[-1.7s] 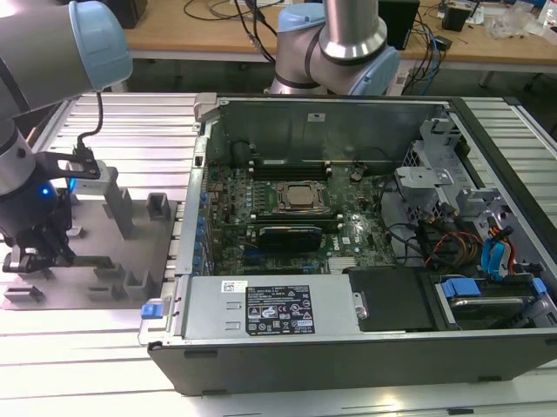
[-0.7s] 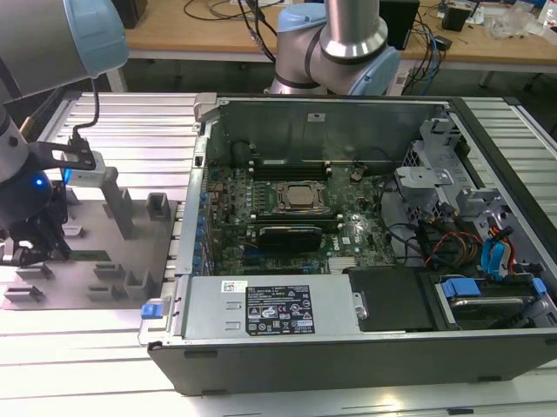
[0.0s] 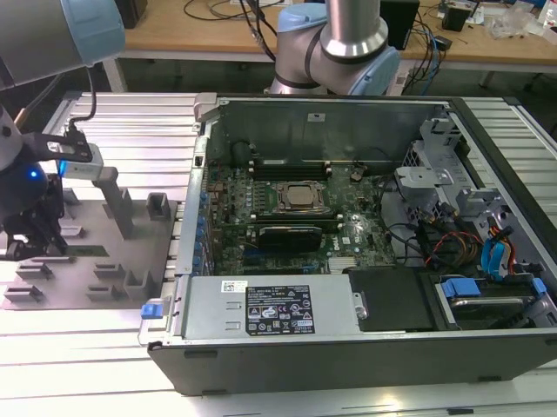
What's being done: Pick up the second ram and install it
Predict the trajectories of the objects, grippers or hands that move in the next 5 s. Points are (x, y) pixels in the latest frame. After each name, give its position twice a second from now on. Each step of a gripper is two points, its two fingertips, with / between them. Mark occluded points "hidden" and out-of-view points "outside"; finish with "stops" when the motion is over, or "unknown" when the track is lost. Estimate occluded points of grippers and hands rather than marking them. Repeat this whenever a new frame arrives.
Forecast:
green RAM stick: (59, 251) (56, 247) (53, 244) (50, 240) (47, 236) (43, 232) (39, 228) (34, 221) (28, 213) (23, 205) (16, 198)
gripper: (50, 254)/(49, 255) (47, 249)/(46, 250) (44, 245)/(44, 246) (42, 242)/(41, 242) (39, 238)/(39, 238) (36, 233)/(36, 234) (34, 229)/(33, 230) (29, 222)/(29, 222) (23, 213)/(23, 213) (17, 202)/(16, 203) (13, 197)/(13, 197)

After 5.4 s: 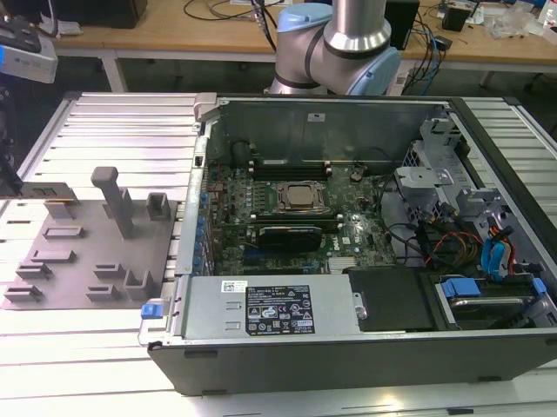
green RAM stick: (10, 191) (3, 179) (0, 173) (0, 169) (23, 169) (45, 169) (68, 169) (93, 169) (113, 169) (137, 169) (158, 168)
gripper: (8, 189)/(8, 190) (1, 178)/(1, 178) outside outside (29, 166)/(29, 167) (52, 166)/(51, 167) (77, 166)/(77, 166) (97, 166)/(97, 166) (125, 166)/(125, 166) (149, 166)/(149, 166) (164, 166)/(164, 166)

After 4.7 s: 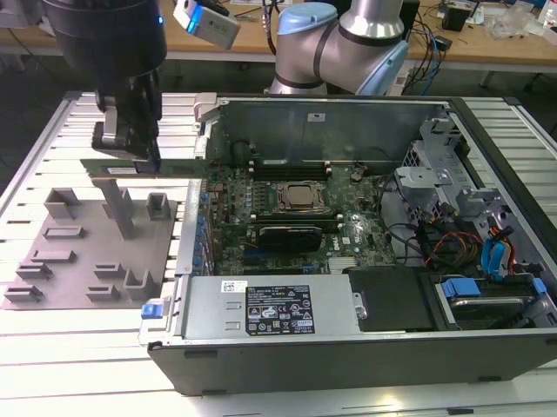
green RAM stick: (146, 169) (165, 168) (184, 167) (203, 166) (222, 166) (237, 165) (252, 164) (276, 163) (298, 162) (310, 164) (317, 167)
gripper: (155, 166)/(155, 166) (170, 165)/(170, 166) (187, 165)/(187, 166) (207, 164)/(207, 165) (227, 163)/(227, 164) (241, 163)/(241, 163) (261, 162)/(261, 163) (279, 161)/(279, 162) (299, 160)/(299, 161) (321, 157)/(321, 158) (319, 167)/(319, 167)

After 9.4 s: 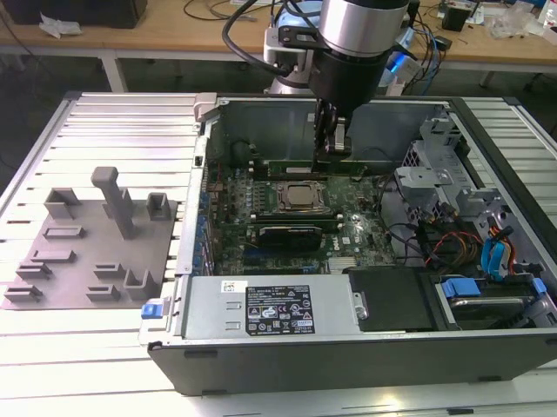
green RAM stick: (316, 169) (316, 171) (315, 173) (315, 176) (315, 178) (314, 181) (314, 184) (313, 187) (312, 190) (311, 193) (310, 196)
gripper: (317, 169)/(317, 170) (317, 171)/(317, 171) (316, 173)/(316, 174) (316, 176)/(316, 177) (315, 180)/(315, 181) (314, 185)/(314, 186) (313, 188)/(313, 188) (313, 191)/(313, 192) (312, 193)/(312, 194) (311, 196)/(311, 196) (311, 199)/(311, 199)

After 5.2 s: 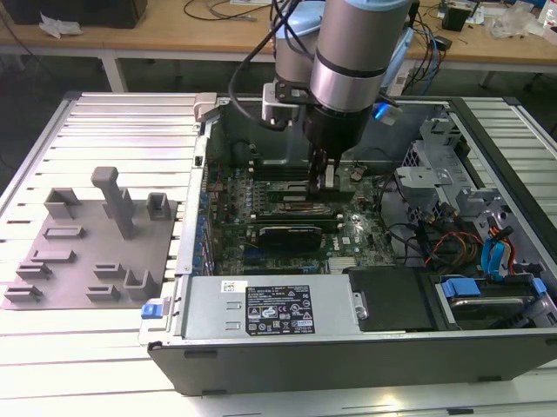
green RAM stick: (310, 197) (309, 200) (309, 203) (307, 205) (304, 208) (301, 210) stops
gripper: (310, 200)/(310, 200) (310, 203)/(310, 203) (309, 206)/(309, 207) (308, 209)/(308, 209) (306, 210)/(306, 210) (299, 214)/(299, 214) stops

